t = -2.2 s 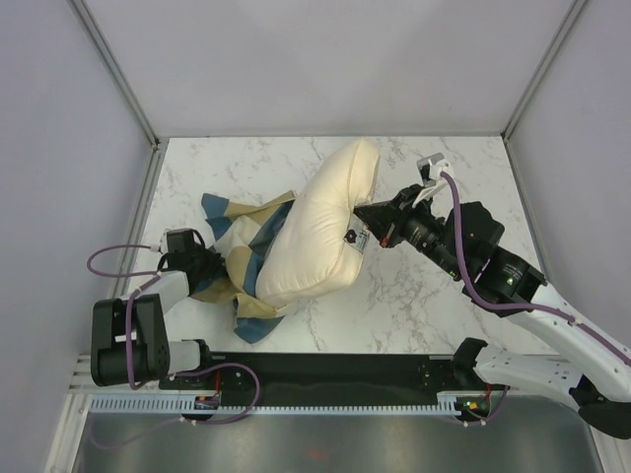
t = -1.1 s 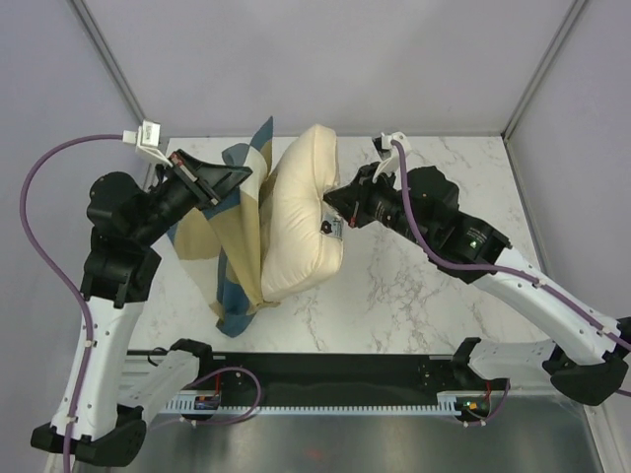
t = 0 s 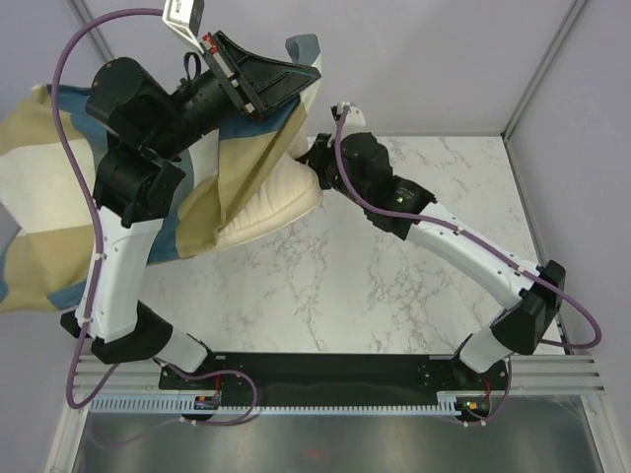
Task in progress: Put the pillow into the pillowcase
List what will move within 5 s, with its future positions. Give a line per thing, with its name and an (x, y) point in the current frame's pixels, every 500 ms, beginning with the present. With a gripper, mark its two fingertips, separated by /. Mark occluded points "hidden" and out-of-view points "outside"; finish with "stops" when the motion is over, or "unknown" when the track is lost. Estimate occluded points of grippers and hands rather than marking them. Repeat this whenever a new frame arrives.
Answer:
cream pillow with bear print: (256, 179) (352, 168) (308, 215) (355, 169) (321, 197) (400, 198) (405, 204) (405, 204) (407, 205) (408, 207) (395, 212)
blue, tan and cream checked pillowcase: (143, 192) (255, 234) (265, 238) (318, 216) (269, 251) (383, 251) (383, 264) (383, 264) (386, 262) (389, 261) (386, 254)
robot's left gripper: (319, 71)/(319, 71) (321, 90)/(321, 90) (350, 110)/(350, 110) (346, 102)/(346, 102) (308, 76)/(308, 76) (284, 150)/(301, 149) (278, 250)/(309, 246) (292, 277)/(320, 267) (326, 266)/(352, 253) (348, 258)/(348, 258) (349, 210)/(349, 210)
robot's right gripper: (293, 163)/(293, 163) (377, 119)/(377, 119) (331, 159)/(331, 159) (344, 137)/(344, 137) (363, 123)/(363, 123) (374, 172)/(374, 172) (384, 173)/(384, 173) (384, 173)/(384, 173) (384, 173)/(384, 173) (388, 176)/(388, 176) (380, 181)/(380, 181)

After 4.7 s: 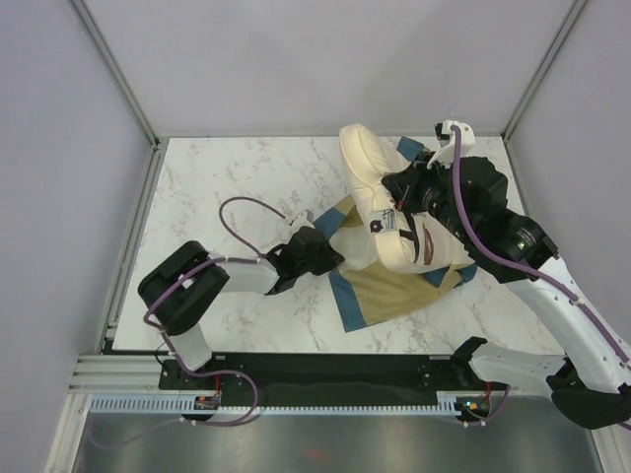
cream pillow with bear print: (408, 207) (388, 215) (368, 224) (349, 258) (344, 259) (337, 253) (318, 212) (292, 150) (307, 162) (321, 161) (323, 184)
blue, tan and cream checked pillowcase: (390, 260) (384, 251) (379, 242) (379, 254) (375, 255) (364, 252) (338, 237) (305, 219) (289, 228) (275, 233) (279, 233)
robot's left gripper: (343, 257)/(343, 257) (343, 205)/(343, 205) (317, 239)/(317, 239) (299, 279)/(299, 279) (295, 279)/(295, 279) (292, 272)/(292, 272) (283, 222)/(283, 222) (243, 143)/(243, 143) (270, 174)/(270, 174) (224, 153)/(224, 153) (256, 141)/(256, 141)
robot's right gripper: (388, 177)/(388, 177) (371, 181)/(371, 181) (347, 193)/(366, 189) (382, 192)/(409, 189) (391, 226)/(414, 222) (404, 226)/(404, 226) (383, 184)/(383, 184) (371, 151)/(371, 151) (376, 125)/(376, 125) (354, 151)/(354, 151) (393, 118)/(393, 118)

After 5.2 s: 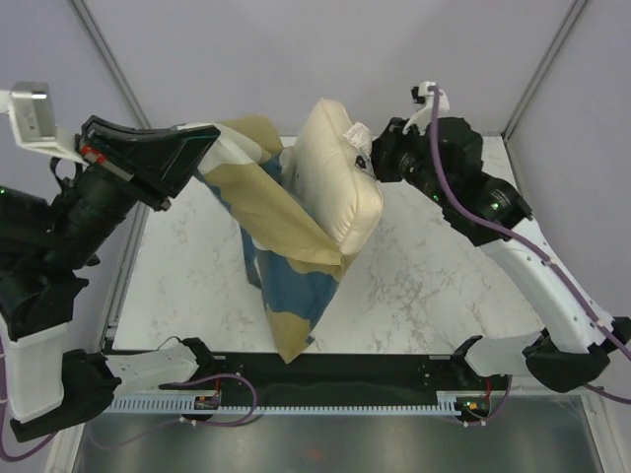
cream pillow with bear print: (323, 192) (270, 206) (249, 212) (233, 220) (232, 218) (245, 203) (311, 198) (281, 215) (340, 206) (379, 241) (370, 262)
blue, tan and cream checked pillowcase: (280, 233) (238, 277) (223, 293) (221, 299) (220, 298) (238, 274) (331, 242) (300, 248) (380, 226) (413, 255) (386, 274)
robot's left gripper: (216, 125)/(216, 125) (216, 201)/(216, 201) (187, 226)/(187, 226) (164, 250)/(164, 250) (162, 255)/(162, 255) (162, 256)/(162, 256) (234, 232)/(234, 232) (200, 169)/(200, 169) (251, 167)/(251, 167) (284, 237)/(284, 237) (259, 282)/(259, 282)
robot's right gripper: (358, 150)/(362, 150) (330, 205)/(346, 204) (312, 210)/(330, 208) (277, 225)/(293, 221) (267, 260)/(272, 258) (284, 206)/(284, 206) (353, 130)/(353, 130) (343, 162)/(343, 162) (392, 94)/(392, 94) (361, 222)/(379, 218) (358, 255)/(383, 251)

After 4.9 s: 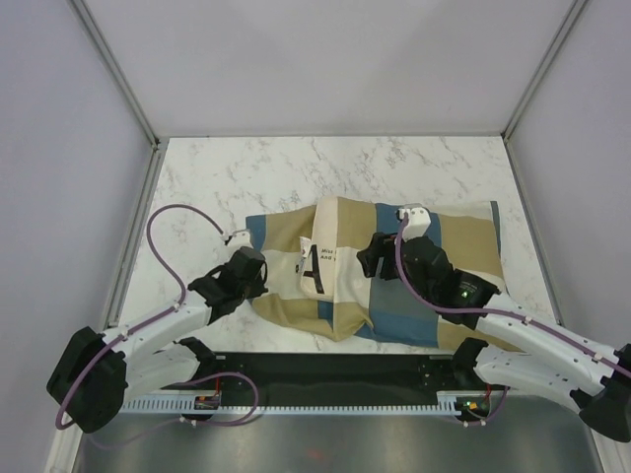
cream pillow with bear print: (370, 262) (370, 262) (370, 262) (373, 265) (387, 269) (399, 271) (401, 267) (403, 262) (408, 260) (413, 264) (417, 272)
blue, tan and cream checked pillowcase: (386, 274) (386, 274) (386, 274) (389, 275) (390, 275) (396, 276) (398, 276) (400, 273) (403, 272) (406, 274) (410, 279)
robot's left gripper: (260, 281)/(260, 281) (237, 277)/(268, 269) (236, 264)/(265, 253) (262, 251)/(262, 251) (257, 244)/(258, 244) (263, 245)/(287, 243) (293, 269)/(323, 267) (318, 262)/(336, 262) (317, 258)/(317, 258) (314, 245)/(314, 245) (307, 242)/(309, 242)
robot's right gripper: (358, 254)/(383, 250) (343, 267)/(369, 259) (301, 237)/(333, 226) (328, 240)/(328, 240) (343, 241)/(343, 241) (354, 245)/(354, 245) (355, 237)/(355, 237) (356, 233)/(356, 233) (367, 226)/(367, 226) (371, 235)/(371, 235) (370, 250)/(370, 250)

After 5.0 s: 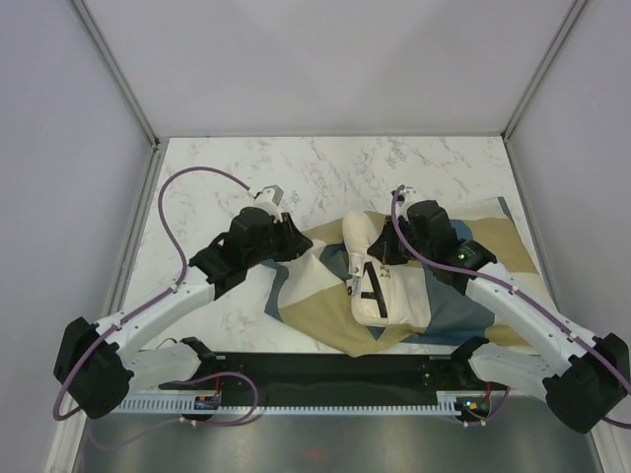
cream pillow with bear print: (417, 273) (417, 273) (415, 276) (407, 276) (392, 270) (388, 275) (386, 282) (380, 288) (372, 299) (367, 302) (370, 296)
blue, tan and cream checked pillowcase: (410, 279) (408, 281) (408, 278) (403, 275) (390, 269) (391, 273) (390, 278) (384, 282) (373, 291) (370, 295) (377, 290)
robot's left gripper: (306, 243)/(311, 242) (304, 263)/(332, 265) (309, 257)/(309, 257) (309, 247)/(309, 247) (308, 251)/(308, 251) (304, 253)/(304, 253) (300, 253)/(300, 253) (293, 248)/(293, 248) (284, 244)/(284, 244) (281, 240)/(281, 240) (285, 249)/(285, 249)
robot's right gripper: (370, 250)/(370, 250) (370, 250)/(370, 250) (370, 252)/(370, 252) (359, 269)/(359, 269) (341, 263)/(341, 263) (344, 236)/(354, 234) (327, 236)/(330, 235) (316, 258)/(316, 258) (311, 274)/(311, 274) (301, 292)/(301, 292) (307, 268)/(307, 268)

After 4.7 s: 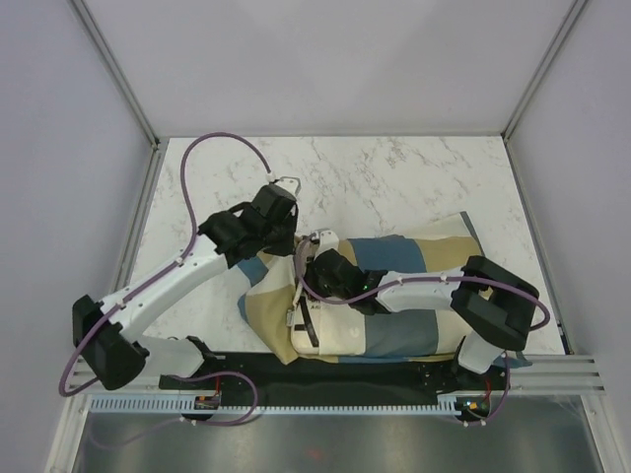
cream pillow with bear print: (365, 300) (375, 292) (386, 284) (394, 278) (394, 278) (393, 277) (389, 272) (387, 264) (393, 252) (385, 245) (374, 241)
blue, tan and cream checked pillowcase: (371, 294) (383, 287) (396, 281) (406, 276) (406, 276) (404, 275) (398, 273) (395, 267) (395, 253) (389, 246) (381, 242)
robot's left gripper: (291, 244)/(291, 244) (289, 257)/(289, 257) (298, 253)/(298, 253) (289, 261)/(317, 265) (302, 252)/(332, 257) (306, 260)/(306, 260) (310, 263)/(310, 263) (306, 272)/(306, 272) (310, 277)/(310, 277) (329, 236)/(329, 236) (283, 221)/(283, 221)
robot's right gripper: (303, 284)/(303, 284) (308, 267)/(308, 267) (341, 244)/(348, 245) (346, 250)/(376, 245) (346, 294)/(376, 284) (336, 302)/(363, 286) (323, 300)/(348, 281) (342, 269)/(342, 269) (354, 261)/(354, 261) (333, 269)/(347, 266) (373, 254)/(407, 254)

